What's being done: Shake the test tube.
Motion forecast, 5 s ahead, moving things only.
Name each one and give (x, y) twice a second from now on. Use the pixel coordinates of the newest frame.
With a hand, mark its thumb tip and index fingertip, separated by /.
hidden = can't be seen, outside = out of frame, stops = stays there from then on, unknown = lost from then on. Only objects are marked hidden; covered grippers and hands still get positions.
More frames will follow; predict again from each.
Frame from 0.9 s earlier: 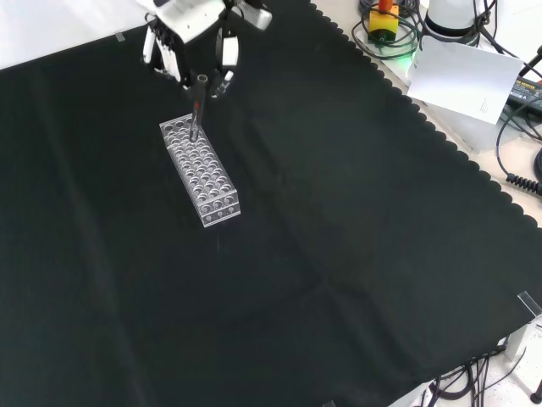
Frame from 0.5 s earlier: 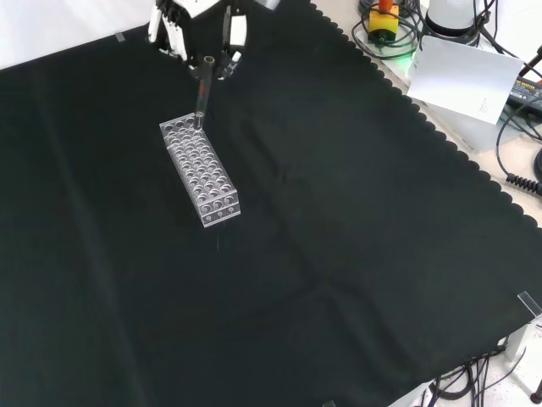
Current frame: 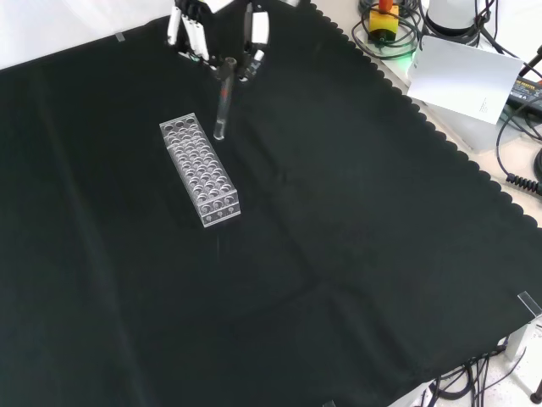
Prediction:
glass test tube: (224, 99) (242, 111) (242, 103) (215, 66) (188, 30) (195, 41) (224, 87) (234, 106) (217, 94) (197, 73) (183, 51)
white and black robot hand: (242, 78)/(221, 75) (261, 86)/(240, 84) (260, 79)/(240, 76) (231, 48)/(212, 43) (202, 17)/(185, 9) (210, 26)/(192, 20) (242, 66)/(221, 62) (254, 84)/(232, 81) (236, 78)/(214, 74) (214, 60)/(193, 56) (197, 40)/(178, 35)

